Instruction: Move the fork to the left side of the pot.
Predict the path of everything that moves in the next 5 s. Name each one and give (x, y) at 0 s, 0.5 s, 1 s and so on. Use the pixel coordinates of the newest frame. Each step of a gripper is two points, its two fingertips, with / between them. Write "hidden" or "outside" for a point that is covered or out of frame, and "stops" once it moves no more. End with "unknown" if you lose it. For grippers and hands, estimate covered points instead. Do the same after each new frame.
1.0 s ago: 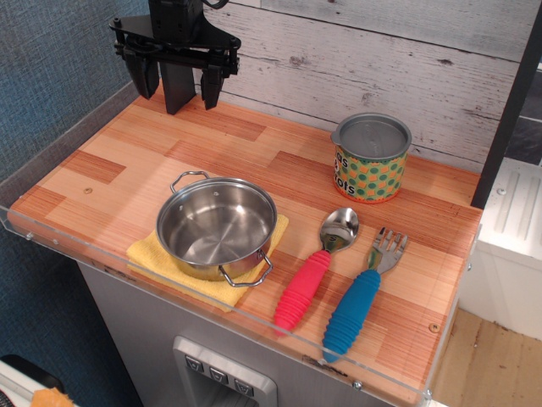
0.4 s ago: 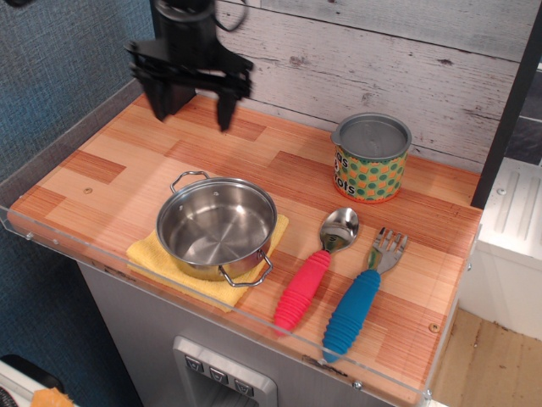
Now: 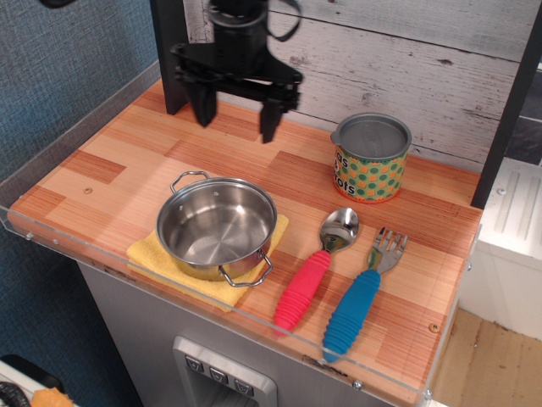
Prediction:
blue-handled fork: (362, 296) (362, 296) (362, 296) (362, 296) (362, 296) (364, 297) (365, 298) (362, 291) (337, 255) (252, 207) (170, 171)
black robot gripper: (204, 125)/(267, 141) (243, 164)/(307, 185) (282, 202)/(346, 229) (316, 238)/(380, 272) (332, 262)/(398, 297) (343, 275)/(401, 303) (353, 281)/(395, 301) (355, 280)/(385, 292) (330, 244)/(361, 255) (246, 197)/(274, 206) (163, 160)/(191, 168)

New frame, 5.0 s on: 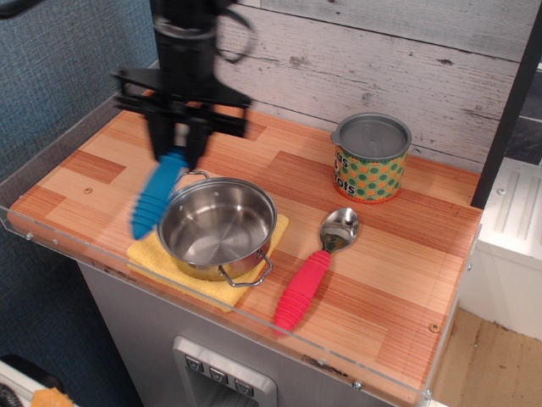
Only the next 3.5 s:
blue-handled fork: (170, 171) (129, 167) (113, 170) (121, 183) (120, 190) stops
black robot gripper: (163, 160)/(191, 168) (124, 155)/(150, 164) (107, 158)/(132, 167) (116, 172)/(140, 181) (114, 177)/(142, 187) (105, 177)/(150, 190) (90, 165)/(145, 180) (100, 127)/(161, 140)

